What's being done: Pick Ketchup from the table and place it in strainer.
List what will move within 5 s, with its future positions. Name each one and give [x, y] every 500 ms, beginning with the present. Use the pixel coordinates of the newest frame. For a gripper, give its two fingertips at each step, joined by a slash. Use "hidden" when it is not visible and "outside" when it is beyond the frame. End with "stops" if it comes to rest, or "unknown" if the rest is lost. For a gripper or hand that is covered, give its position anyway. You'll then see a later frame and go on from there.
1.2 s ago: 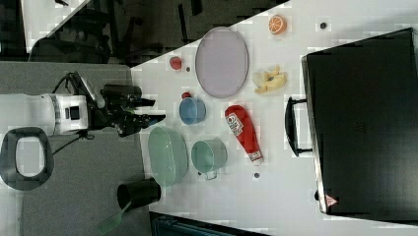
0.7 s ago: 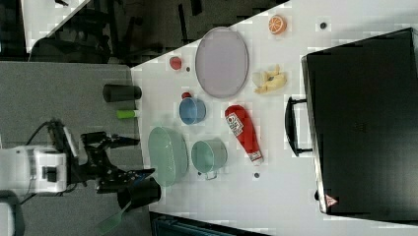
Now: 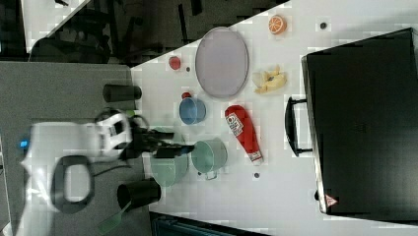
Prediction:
red ketchup bottle: [244, 132] [244, 132] [244, 132] [244, 132] [244, 132] [224, 131] [205, 129] [184, 132] [160, 141] [148, 150] [141, 158]
robot gripper: [174, 136]/[194, 148] [198, 133]/[214, 141] [223, 130]/[233, 134] [239, 129]/[247, 131] [248, 129]/[256, 130] [228, 129]/[236, 130] [207, 128]/[215, 129] [186, 132]/[194, 133] [164, 142]/[171, 143] [151, 151]/[158, 151] [142, 158]/[148, 159]

